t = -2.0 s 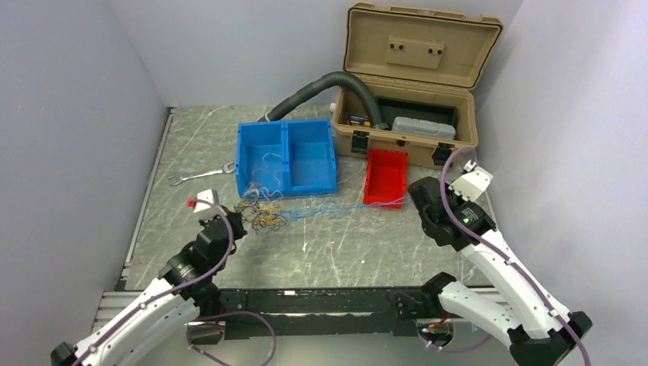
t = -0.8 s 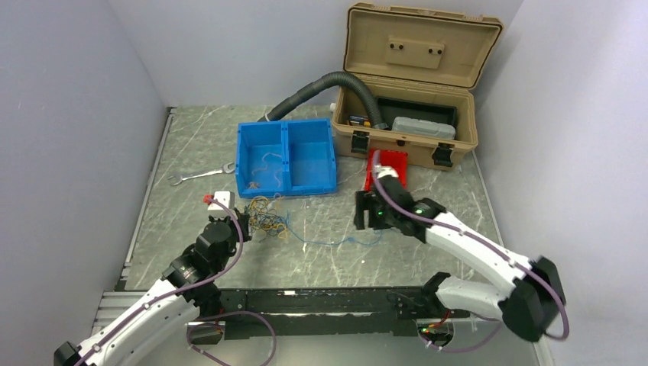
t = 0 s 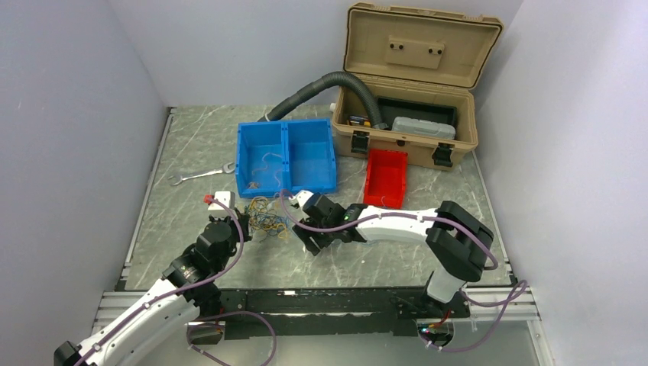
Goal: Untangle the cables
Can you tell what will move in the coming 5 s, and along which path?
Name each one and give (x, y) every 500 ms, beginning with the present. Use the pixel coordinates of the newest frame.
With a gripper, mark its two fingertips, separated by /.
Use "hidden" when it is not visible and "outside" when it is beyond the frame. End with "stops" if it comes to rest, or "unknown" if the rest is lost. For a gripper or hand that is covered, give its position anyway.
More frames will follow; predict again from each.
long blue cable: (324, 237) (350, 231) (375, 226) (388, 223) (390, 223) (389, 227) (388, 228) stops
robot's left gripper: (247, 214)/(247, 214) (247, 215)/(247, 215) (239, 217)/(239, 217) (235, 218)/(235, 218) (248, 216)/(248, 216) (255, 215)/(255, 215) stops
robot's right gripper: (308, 248)/(321, 234) (321, 238)/(321, 237) (379, 195)/(379, 195) (413, 198)/(413, 199) (412, 199)/(413, 199) (415, 204)/(415, 204) (417, 206)/(418, 206) (400, 198)/(425, 214) (399, 208)/(424, 224) (391, 214)/(414, 230) (384, 212)/(408, 227)

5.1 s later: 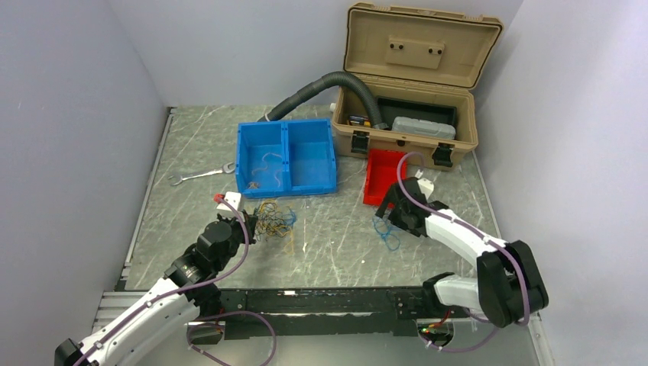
long blue cable: (386, 232) (385, 232) (372, 226) (350, 197) (327, 136) (326, 88) (311, 113) (295, 129) (294, 127) (304, 154) (306, 160)
robot's right gripper: (381, 214)/(406, 226) (374, 216)/(396, 223) (365, 219)/(365, 219) (345, 179)/(345, 179) (321, 122)/(321, 122) (323, 76)/(324, 76) (307, 103)/(308, 103) (283, 119)/(283, 119) (287, 107)/(288, 107) (302, 126)/(302, 126) (299, 134)/(299, 134)

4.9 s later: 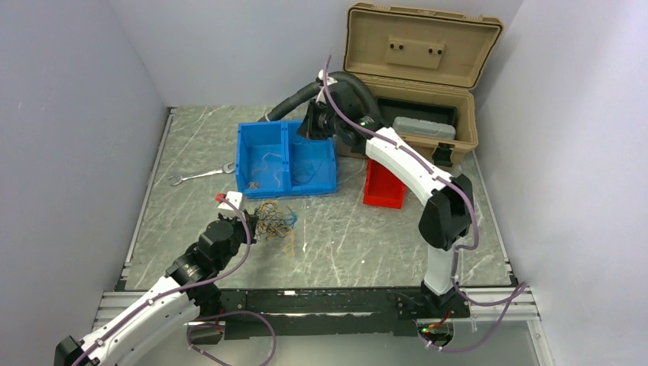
yellow cable: (271, 218) (271, 218) (288, 224) (305, 230) (313, 232) (315, 232) (314, 232) (314, 232) (315, 233) (313, 218) (340, 206)
black cable: (272, 221) (272, 221) (288, 226) (304, 231) (312, 235) (315, 238) (314, 238) (314, 238) (314, 237) (306, 223) (307, 216)
short blue cable: (289, 218) (289, 218) (303, 227) (317, 235) (326, 242) (331, 248) (330, 248) (331, 248) (331, 248) (323, 231) (322, 237)
robot's left gripper: (256, 216)/(256, 216) (256, 216)/(256, 216) (257, 216)/(257, 216) (281, 223)/(281, 223) (310, 205)/(310, 205) (286, 215)/(304, 227) (286, 229)/(302, 241) (289, 228)/(303, 238) (299, 232)/(300, 232) (286, 221)/(286, 221) (264, 212)/(264, 212)
robot's right gripper: (298, 132)/(299, 132) (309, 144)/(309, 144) (308, 149)/(321, 151) (336, 171)/(352, 170) (359, 178)/(376, 178) (352, 212)/(368, 210) (334, 237)/(350, 234) (330, 228)/(346, 224) (339, 226)/(339, 226) (360, 197)/(360, 197) (410, 179)/(410, 179)

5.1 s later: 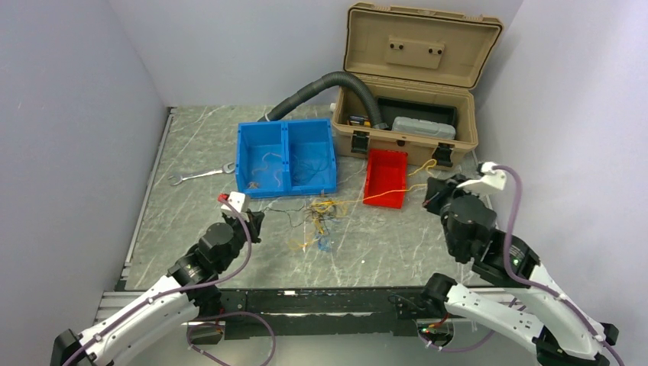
yellow cable: (350, 203) (378, 202) (367, 214) (331, 229) (325, 234) (323, 235) (321, 235) (325, 231) (357, 207) (374, 210) (377, 213)
black cable: (309, 215) (307, 213) (292, 222) (299, 230) (300, 230) (300, 230) (300, 230) (302, 227) (317, 213) (309, 219) (320, 229)
short blue cable: (323, 242) (316, 226) (296, 240) (297, 243) (297, 243) (297, 243) (297, 243) (302, 241) (336, 233) (340, 246) (352, 243)
robot's left gripper: (262, 213)/(262, 213) (250, 213)/(250, 213) (238, 215)/(238, 215) (258, 214)/(258, 214) (260, 215)/(260, 215) (260, 214)/(260, 214) (261, 214)/(261, 214) (261, 215)/(261, 215) (251, 213)/(251, 213) (232, 217)/(232, 217) (255, 215)/(276, 221)
robot's right gripper: (431, 177)/(431, 178) (473, 187)/(473, 187) (454, 189)/(455, 189) (379, 204)/(384, 203) (358, 219)/(380, 214) (339, 234)/(359, 228) (331, 236)/(349, 230) (340, 238)/(340, 238) (393, 206)/(393, 206) (444, 214)/(445, 214) (407, 202)/(408, 202)

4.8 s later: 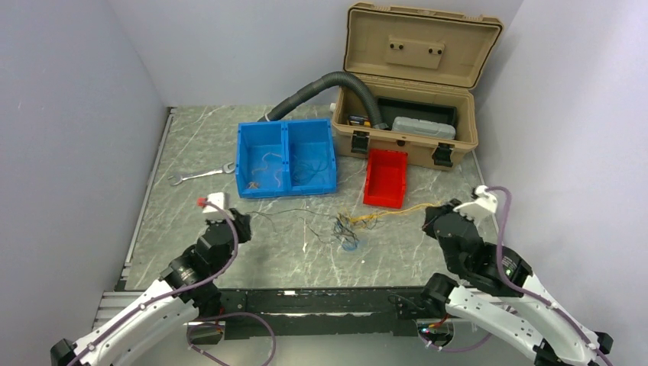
yellow cable: (385, 213) (362, 211) (360, 211) (358, 211) (341, 218) (336, 220) (330, 220) (309, 205) (322, 221) (328, 227) (325, 229)
black cable: (316, 223) (330, 239) (328, 244) (326, 246) (318, 251) (315, 253) (311, 252) (299, 237) (305, 254) stops
short blue cable: (348, 243) (358, 243) (360, 240) (359, 236) (347, 241) (340, 241) (336, 240) (318, 223) (328, 241) (333, 248) (327, 247)
robot's left gripper: (241, 216)/(248, 215) (286, 214)/(305, 229) (324, 215)/(340, 234) (344, 230)/(344, 230) (329, 232)/(329, 232) (330, 231)/(330, 231) (330, 232)/(330, 232) (306, 212)/(306, 212) (318, 232)/(318, 232) (324, 236)/(324, 236) (324, 236)/(324, 236)
robot's right gripper: (429, 208)/(430, 208) (373, 195)/(373, 195) (370, 192)/(371, 192) (380, 188)/(380, 188) (362, 222)/(382, 220) (339, 242)/(353, 237) (337, 237)/(339, 236) (378, 239)/(378, 239) (333, 232)/(351, 225) (327, 236)/(340, 227) (325, 229)/(338, 225)

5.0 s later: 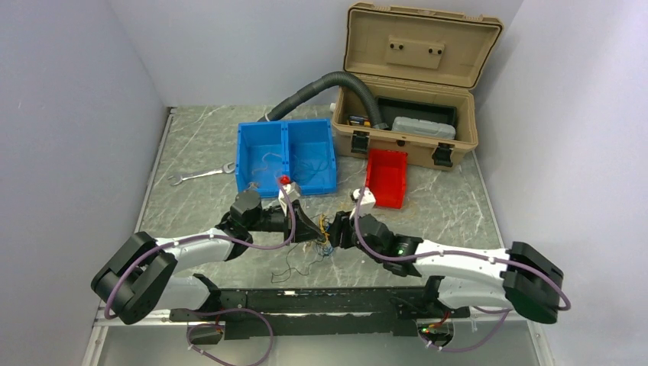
yellow cable: (325, 230) (321, 217) (310, 215) (307, 223) (312, 230) (324, 237) (342, 217) (349, 207) (351, 207) (364, 213) (357, 224)
black cable: (309, 255) (315, 231) (313, 224) (307, 230) (312, 239) (325, 249) (338, 226) (340, 213) (341, 212) (334, 212) (322, 218)
short blue cable: (327, 247) (332, 232) (324, 229) (318, 234) (321, 243) (332, 256) (339, 238) (340, 227) (341, 226) (329, 219) (313, 219)
robot's left gripper: (324, 236)/(324, 236) (319, 226)/(319, 226) (288, 208)/(288, 208) (283, 216)/(283, 216) (316, 233)/(316, 233) (325, 241)/(325, 241) (305, 212)/(319, 231) (303, 212)/(317, 228) (327, 208)/(335, 216) (294, 202)/(294, 202) (250, 210)/(250, 210)
robot's right gripper: (325, 228)/(338, 225) (349, 235)/(361, 237) (393, 232)/(394, 233) (383, 218)/(401, 223) (326, 243)/(341, 228) (324, 240)/(328, 234) (347, 212)/(348, 212) (351, 196)/(351, 196) (343, 199)/(344, 199) (399, 211)/(399, 212) (419, 221)/(423, 223)

